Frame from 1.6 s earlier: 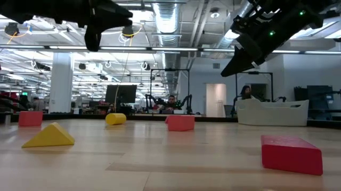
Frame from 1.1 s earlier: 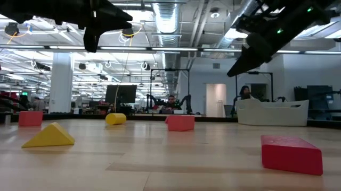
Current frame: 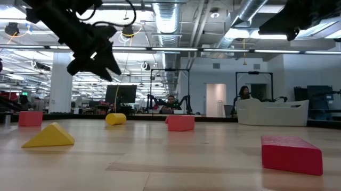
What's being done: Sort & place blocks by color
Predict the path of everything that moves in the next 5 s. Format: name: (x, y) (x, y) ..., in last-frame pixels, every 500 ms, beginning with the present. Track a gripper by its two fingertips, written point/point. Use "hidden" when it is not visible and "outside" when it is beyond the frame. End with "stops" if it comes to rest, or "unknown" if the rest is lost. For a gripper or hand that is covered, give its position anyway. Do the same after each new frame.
small red block: (30, 118) (30, 118) (30, 118) (30, 118) (30, 118) (30, 118) (30, 118) (30, 118) (30, 118) (30, 118) (38, 89)
robot's left gripper: (112, 80)/(120, 75) (74, 91)/(80, 90) (58, 83)/(64, 82) (43, 90)/(49, 91) (39, 90)/(47, 89) (40, 91)/(50, 89) (30, 103)/(35, 108) (32, 110)/(41, 116) (24, 123)/(34, 129) (28, 122)/(31, 123) (38, 99)/(40, 96)
robot's right gripper: (260, 30)/(259, 35) (257, 36)/(257, 40) (258, 38)/(257, 42) (258, 40)/(257, 44) stops

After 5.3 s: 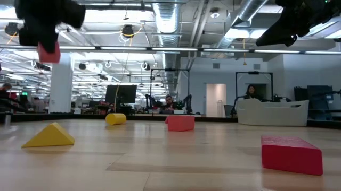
robot's left gripper: (48, 57)/(49, 52) outside outside outside outside outside (76, 5)/outside (108, 12)/(108, 1) (123, 26)/(122, 16) stops

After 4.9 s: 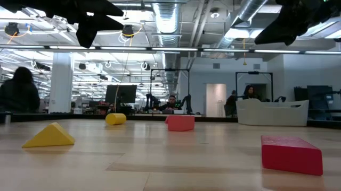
robot's left gripper: (123, 25)/(123, 15) (123, 28)/(124, 18) (121, 31)/(122, 24) (118, 40)/(121, 34) (117, 42)/(120, 37) stops
robot's right gripper: (256, 39)/(256, 43) (254, 40)/(254, 44) (236, 59)/(237, 62) (229, 72)/(231, 73) (224, 67)/(226, 69) (220, 62)/(222, 64) stops

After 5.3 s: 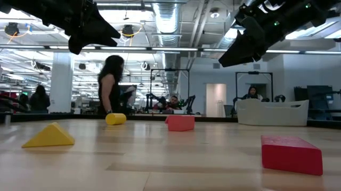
robot's left gripper: (117, 43)/(120, 37) (114, 48)/(118, 43) (113, 49)/(117, 43) (120, 35)/(123, 29) (120, 36)/(123, 29) (120, 37)/(122, 30) (120, 37)/(122, 30) (119, 40)/(121, 33) (119, 39)/(121, 32) (119, 40)/(121, 32) (117, 40)/(118, 32)
robot's right gripper: (220, 61)/(224, 66) (222, 63)/(225, 67) (219, 65)/(222, 71) (203, 74)/(206, 78) (187, 87)/(191, 90) (185, 86)/(189, 88) (172, 105)/(174, 106) (172, 103)/(174, 104) (180, 104)/(181, 105) (187, 101)/(187, 101) (215, 74)/(209, 73)

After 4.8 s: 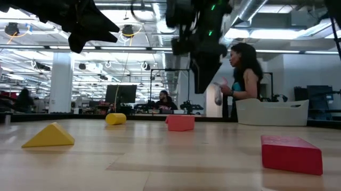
flat red rectangular block: (291, 154) (291, 154) (289, 154) (286, 153) (283, 152) (290, 126) (299, 93) hidden hidden hidden hidden
robot's right gripper: (206, 91)/(202, 92) (233, 51)/(223, 64) (272, 101)/(229, 100) (327, 99)/(250, 102) (316, 162)/(244, 147) (300, 161)/(266, 154) (314, 93)/(297, 94) outside outside outside outside

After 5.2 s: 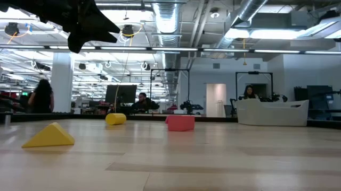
yellow cylinder block: (116, 119) (116, 119) (116, 119) (116, 119) (116, 119) (116, 119) (117, 119) (119, 119) (145, 67) (172, 12) (179, 0)
robot's left gripper: (117, 39)/(119, 32) (117, 39)/(119, 32) (117, 40)/(120, 32) (118, 48)/(122, 42) (125, 58)/(130, 52) (118, 82)/(126, 78) (109, 116)/(123, 111) (109, 126)/(120, 128) (129, 99)/(132, 99) (177, 13)/(178, 7) outside
robot's right gripper: outside outside (324, 1)/(301, 23) (223, 28)/(217, 35) (218, 60)/(215, 64) (213, 65)/(212, 70) (212, 64)/(211, 69) (212, 64)/(211, 68) (213, 55)/(212, 61) outside outside

